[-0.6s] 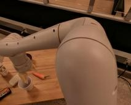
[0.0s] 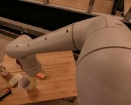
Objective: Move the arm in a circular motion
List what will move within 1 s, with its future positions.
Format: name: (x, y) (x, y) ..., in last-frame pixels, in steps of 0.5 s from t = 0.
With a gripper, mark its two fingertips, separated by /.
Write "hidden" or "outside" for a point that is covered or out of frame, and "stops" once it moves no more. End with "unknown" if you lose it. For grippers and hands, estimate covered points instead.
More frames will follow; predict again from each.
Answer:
robot gripper: (35, 87)/(49, 76) (45, 86)/(58, 75) (58, 78)/(71, 72)

